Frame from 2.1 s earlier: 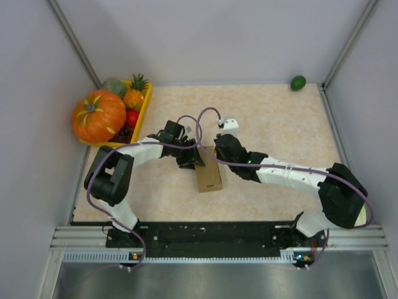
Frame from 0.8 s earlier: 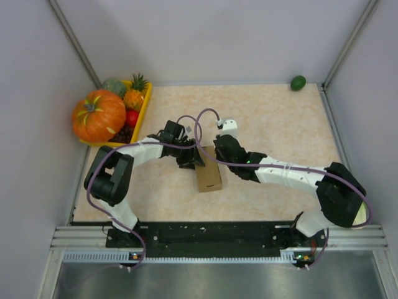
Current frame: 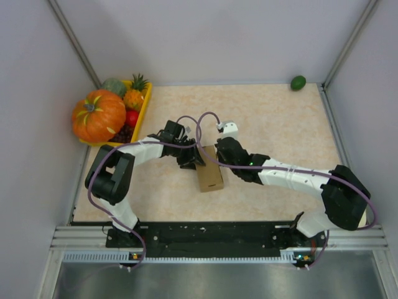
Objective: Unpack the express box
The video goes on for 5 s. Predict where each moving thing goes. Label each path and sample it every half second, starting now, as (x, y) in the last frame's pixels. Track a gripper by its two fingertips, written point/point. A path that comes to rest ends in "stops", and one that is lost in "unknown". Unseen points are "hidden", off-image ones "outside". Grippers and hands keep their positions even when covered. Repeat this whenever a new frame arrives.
robot's left gripper: (197, 168)/(204, 165) (198, 168)/(205, 164) (199, 168)/(205, 164) (199, 169)/(205, 165) (199, 169)/(205, 165) (200, 170)/(205, 166) (200, 171)/(205, 166) (194, 174)/(204, 167) (197, 189)/(208, 182) (203, 189)/(210, 185) (204, 189)/(211, 184)
robot's right gripper: (219, 152)/(220, 152) (221, 157)/(221, 157) (224, 165)/(225, 165) (227, 168)/(228, 168) (224, 167)/(225, 167) (223, 170)/(224, 170) (224, 173)/(225, 172) (221, 173)/(222, 173) (221, 173)/(222, 173) (223, 174)/(224, 174) (229, 179)/(230, 179)

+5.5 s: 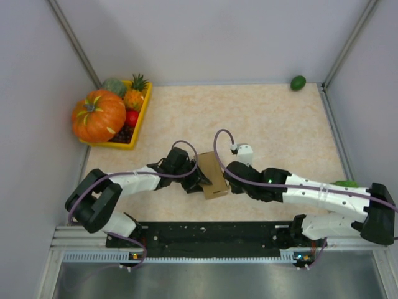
brown cardboard express box: (212, 175) (211, 174) (211, 174) (211, 174) (211, 173) (214, 170) (218, 168) (221, 168) stops
yellow utility knife: (233, 188) hidden (236, 154) (209, 137) (210, 142) (224, 154) (241, 167) (241, 172) (232, 172) (223, 169) (219, 166)
robot's left gripper: (203, 189)/(210, 183) (202, 187)/(210, 182) (204, 176)/(210, 174) (209, 202)/(213, 202) (210, 201)/(214, 200) (195, 189)/(199, 187) (191, 175)/(196, 172) (201, 151)/(207, 148) (197, 153)/(207, 148) (201, 164)/(212, 159) (199, 166)/(208, 162)
robot's right gripper: (232, 182)/(233, 182) (238, 186)/(239, 186) (236, 153)/(237, 153) (209, 135)/(209, 135) (210, 139)/(210, 139) (223, 144)/(224, 143) (242, 161)/(243, 161) (237, 180)/(238, 180) (234, 178)/(235, 178) (221, 166)/(222, 166) (214, 161)/(215, 160)

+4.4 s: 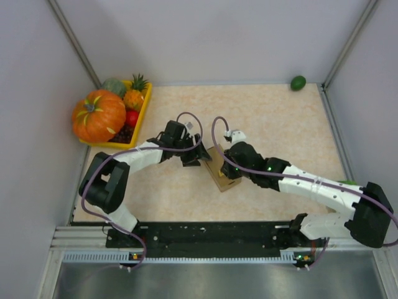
yellow utility knife: (225, 171) (219, 166) (217, 165) (219, 168) (221, 172) hidden hidden hidden hidden hidden hidden
robot's right gripper: (223, 169)/(224, 168) (214, 160)/(215, 160) (214, 161)/(215, 161) (216, 164)/(217, 164) (219, 168)/(219, 168) (218, 172)/(219, 171) (224, 179)/(225, 178) (226, 181)/(227, 180) (226, 181)/(227, 180) (236, 161)/(237, 161) (243, 160)/(244, 159)

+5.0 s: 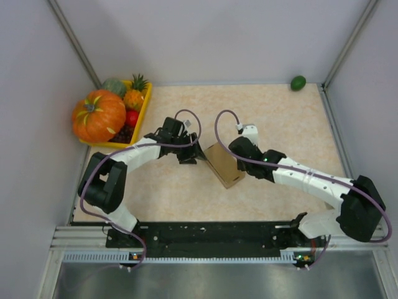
brown cardboard express box: (224, 165) (202, 168) (198, 166) (200, 167) (206, 171) (219, 178) (221, 179) (220, 173) (224, 169) stops
yellow utility knife: hidden (217, 173) (212, 155) (193, 133) (203, 142) (223, 152) (229, 157) (236, 166) (238, 172) (239, 170) (238, 168)
robot's left gripper: (197, 162)/(206, 158) (180, 164)/(189, 160) (179, 174)/(186, 172) (192, 182)/(198, 181) (204, 190)/(210, 191) (217, 200)/(222, 201) (216, 203)/(221, 203) (202, 177)/(208, 176) (209, 166)/(216, 163) (215, 168)/(217, 167) (211, 167)/(212, 167)
robot's right gripper: (243, 160)/(244, 160) (215, 169)/(216, 169) (209, 150)/(210, 150) (189, 132)/(190, 132) (204, 143)/(205, 143) (222, 151)/(223, 150) (227, 154)/(228, 153) (236, 166)/(237, 166) (240, 169)/(241, 169) (241, 168)/(242, 167) (238, 166)/(239, 166)

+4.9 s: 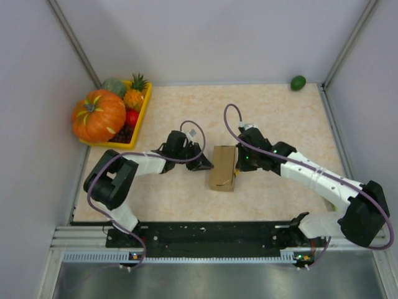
brown cardboard express box: (223, 168) (217, 166) (213, 165) (212, 165) (212, 165) (214, 165) (216, 167) (218, 170) stops
yellow utility knife: (238, 169) (234, 162) (230, 160) (217, 173) hidden hidden hidden hidden hidden (249, 179) (255, 177)
robot's left gripper: (211, 167)/(213, 166) (207, 167)/(208, 167) (201, 173)/(202, 173) (195, 144)/(199, 143) (215, 131)/(219, 131) (224, 140)/(227, 140) (218, 147)/(222, 147) (214, 152)/(217, 152) (210, 159)/(214, 160) (219, 152)/(229, 164) (221, 165)/(228, 180)
robot's right gripper: (239, 166)/(239, 166) (232, 159)/(233, 159) (229, 157)/(230, 157) (214, 170)/(215, 170) (199, 179)/(199, 179) (204, 178)/(205, 177) (219, 181)/(220, 180) (235, 183)/(236, 183) (240, 179)/(241, 179) (251, 174)/(252, 174) (258, 174)/(259, 174)

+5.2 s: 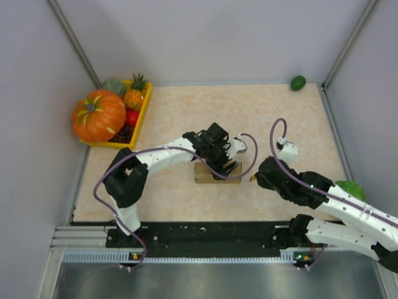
yellow utility knife: (256, 177) (249, 165) (248, 158) (245, 161) (245, 161) (246, 159) (245, 160) (245, 162) (246, 166) (246, 169) (254, 170)
robot's left gripper: (220, 166)/(226, 179) (216, 167)/(221, 177) (216, 167)/(220, 177) (216, 167)/(220, 177) (216, 167)/(220, 177) (216, 167)/(220, 177) (216, 167)/(220, 177) (215, 167)/(219, 177) (215, 167)/(219, 177) (215, 167)/(219, 177) (213, 160)/(220, 172)
robot's right gripper: (259, 174)/(260, 174) (251, 163)/(252, 163) (248, 156)/(249, 156) (245, 159)/(246, 159) (246, 158)/(247, 158) (247, 158)/(247, 157) (245, 158)/(246, 158) (245, 161)/(246, 161) (245, 164)/(246, 164) (247, 167)/(248, 167) (257, 169)/(257, 168)

